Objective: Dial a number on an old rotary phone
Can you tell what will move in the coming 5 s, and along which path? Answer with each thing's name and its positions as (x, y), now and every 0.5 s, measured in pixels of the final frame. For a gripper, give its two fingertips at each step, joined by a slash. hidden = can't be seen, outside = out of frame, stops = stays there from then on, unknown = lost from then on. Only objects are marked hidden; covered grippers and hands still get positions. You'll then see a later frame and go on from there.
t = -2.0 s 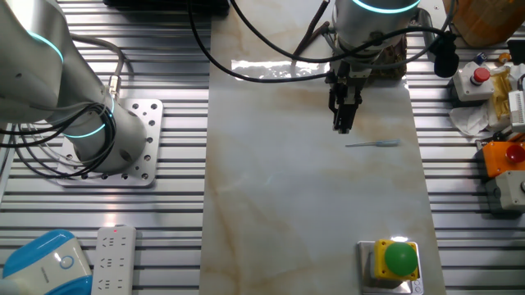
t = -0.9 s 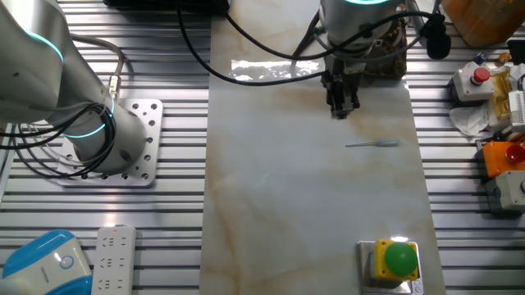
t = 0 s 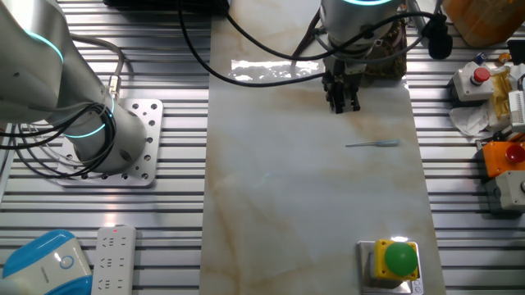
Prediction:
gripper: (336, 109)/(336, 109) (336, 110)/(336, 110) (336, 114)/(336, 114) (339, 119)/(339, 119) (347, 126)/(347, 126) (354, 132)/(354, 132) (365, 135)/(365, 135) (373, 138)/(373, 138) (377, 141)/(377, 141) stops

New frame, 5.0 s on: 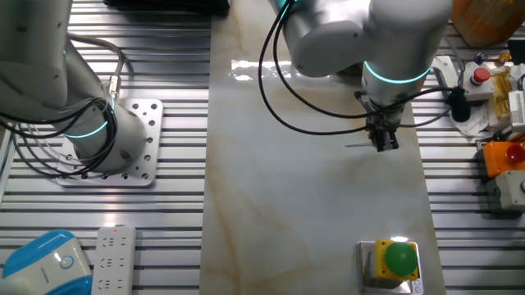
gripper: (377, 143)/(377, 143) (377, 144)/(377, 144) (373, 143)/(373, 143) (366, 142)/(366, 142) (362, 142)/(362, 142) stops

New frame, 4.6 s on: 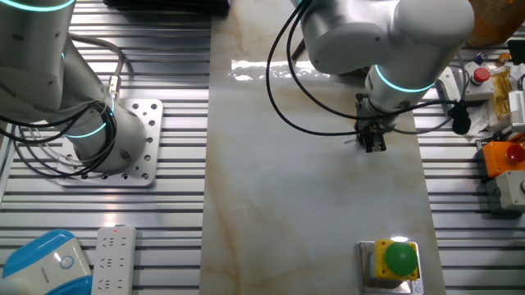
gripper: (361, 143)/(361, 143) (361, 143)/(361, 143) (361, 143)/(361, 143) (361, 143)/(361, 143) (361, 143)/(361, 143) (361, 143)/(361, 143) (361, 143)/(361, 143) (362, 144)/(362, 144) (364, 144)/(364, 144) (365, 139)/(365, 139) (370, 134)/(370, 134)

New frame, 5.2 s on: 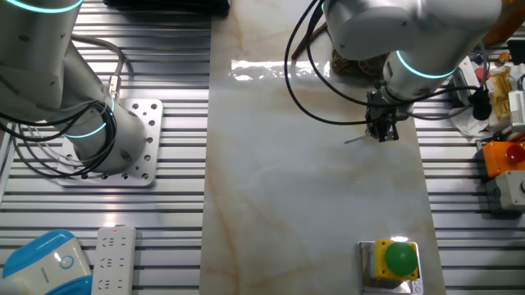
gripper: (370, 134)/(370, 134) (370, 133)/(370, 133) (370, 133)/(370, 134) (372, 130)/(374, 137) (374, 130)/(377, 138) stops

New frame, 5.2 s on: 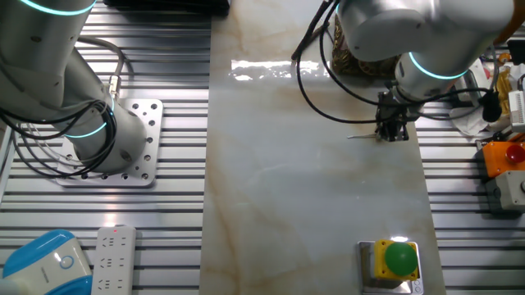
small blue-handled screwdriver: (376, 136) (375, 137) (374, 137) (372, 132) (369, 126) (366, 121) (365, 120) (360, 121) (350, 123) (356, 122) (357, 121)
gripper: (379, 133)/(380, 135) (379, 133)/(380, 137) (379, 134)/(379, 137) (378, 131)/(379, 134) (374, 123)/(375, 126) (370, 118)/(371, 120) (368, 117)/(370, 120) (363, 119)/(365, 121) (354, 121)/(356, 123) (360, 119)/(361, 122) (361, 119)/(362, 122)

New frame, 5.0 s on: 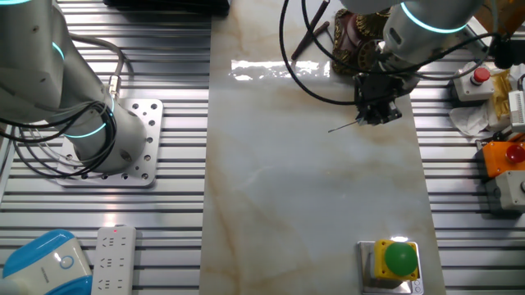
small blue-handled screwdriver: (357, 121) (356, 121) (356, 121) (357, 121) (356, 121) (355, 121) (356, 122) (358, 113) (353, 105) (352, 101) (351, 99)
gripper: (361, 119)/(362, 122) (360, 119)/(362, 121) (360, 119)/(362, 121) (360, 119)/(362, 122) (362, 119)/(363, 121) (361, 119)/(362, 121) (361, 119)/(362, 122) (363, 112)/(364, 114) (356, 104)/(357, 106) (355, 98)/(357, 100) (356, 92)/(358, 94)

